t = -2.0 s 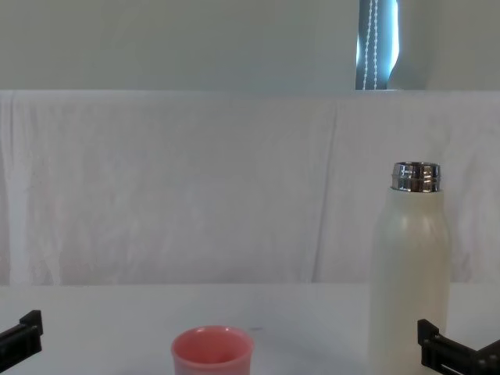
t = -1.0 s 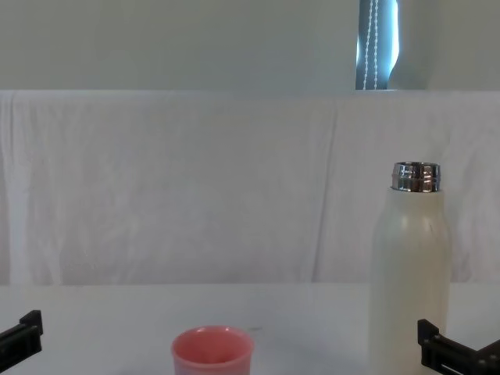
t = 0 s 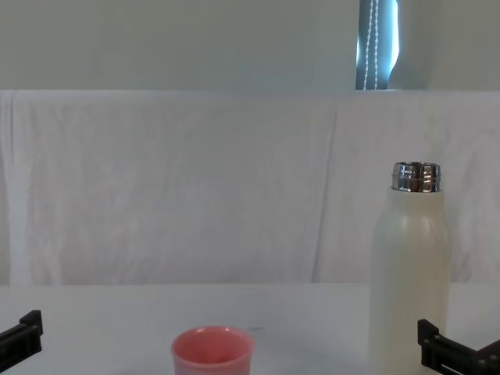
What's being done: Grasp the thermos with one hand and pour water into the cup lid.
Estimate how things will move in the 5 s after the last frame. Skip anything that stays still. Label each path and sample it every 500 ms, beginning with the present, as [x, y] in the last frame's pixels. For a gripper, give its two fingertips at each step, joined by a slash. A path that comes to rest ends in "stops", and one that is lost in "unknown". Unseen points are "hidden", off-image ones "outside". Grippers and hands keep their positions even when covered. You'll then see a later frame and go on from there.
cream thermos with steel neck: [411, 284] [411, 284] [411, 284] [411, 284] [409, 284] [406, 283] [402, 281] [399, 280] [400, 280] [401, 275] [404, 245]
robot's right gripper: [421, 314]/outside [421, 313]/outside [411, 314]/[491, 307] [393, 298]/[469, 293] [377, 290]/[451, 288] [369, 289]/[440, 288] [367, 285]/[436, 284] [362, 282]/[430, 280] [361, 284]/[429, 281] [363, 284]/[428, 281] [369, 253]/[435, 246]

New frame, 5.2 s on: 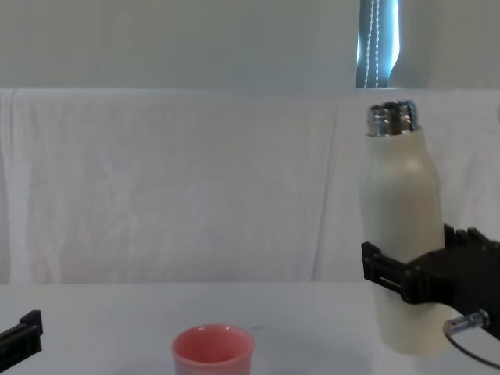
cream thermos with steel neck: [405, 233] [361, 216] [330, 238] [319, 271] [320, 288] [322, 294] [325, 293] [329, 290] [330, 286] [330, 283] [330, 279]
robot's right gripper: [367, 238]/[434, 223] [328, 237]/[387, 189] [311, 270]/[360, 206] [301, 311]/[340, 241] [306, 328]/[337, 256] [309, 331]/[335, 259] [316, 329]/[337, 256] [321, 325]/[338, 253] [323, 320]/[340, 248] [323, 316]/[339, 245] [322, 313]/[336, 242]

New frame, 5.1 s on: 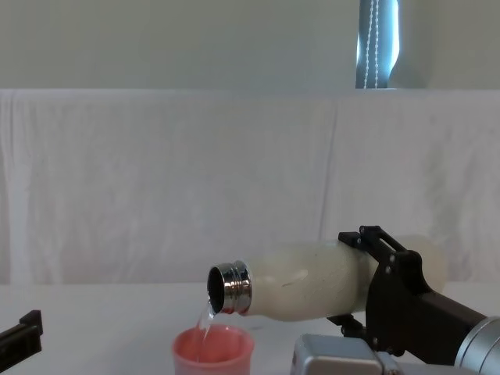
cream thermos with steel neck: [330, 278] [330, 279] [332, 280] [333, 277] [335, 274] [335, 270] [334, 267] [332, 267] [331, 266] [324, 252] [318, 239]
robot's right gripper: [322, 313]/[336, 242] [322, 313]/[337, 242] [324, 315]/[339, 243] [326, 313]/[341, 242] [327, 308]/[341, 237] [328, 304]/[342, 233] [326, 303]/[340, 232] [325, 303]/[339, 232] [323, 302]/[338, 231] [314, 288]/[336, 216] [303, 275]/[337, 204]

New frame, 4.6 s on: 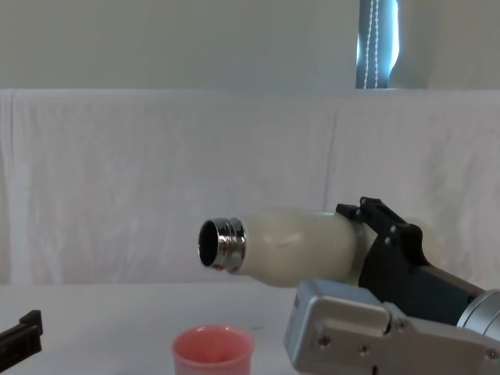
cream thermos with steel neck: [322, 248] [317, 237] [347, 209] [383, 212] [412, 246] [425, 262] [435, 275] [437, 279] stops
robot's right gripper: [311, 285]/[334, 213] [304, 268]/[342, 200] [319, 236]/[374, 185] [348, 226]/[413, 200] [376, 248]/[441, 239] [391, 268]/[456, 264] [398, 274]/[462, 271] [401, 280]/[464, 278] stops

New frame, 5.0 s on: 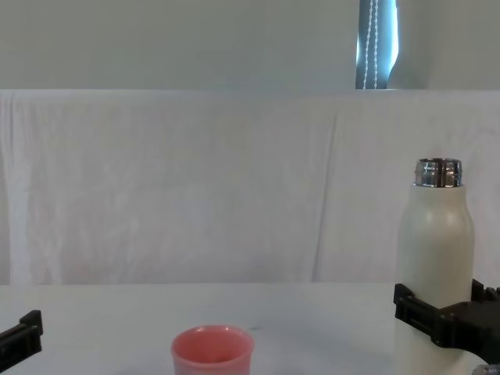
robot's right gripper: [400, 281]/[466, 278] [402, 285]/[469, 283] [413, 293]/[481, 291] [418, 298]/[488, 297] [422, 319]/[495, 312] [399, 346]/[474, 334] [397, 353]/[472, 341] stops

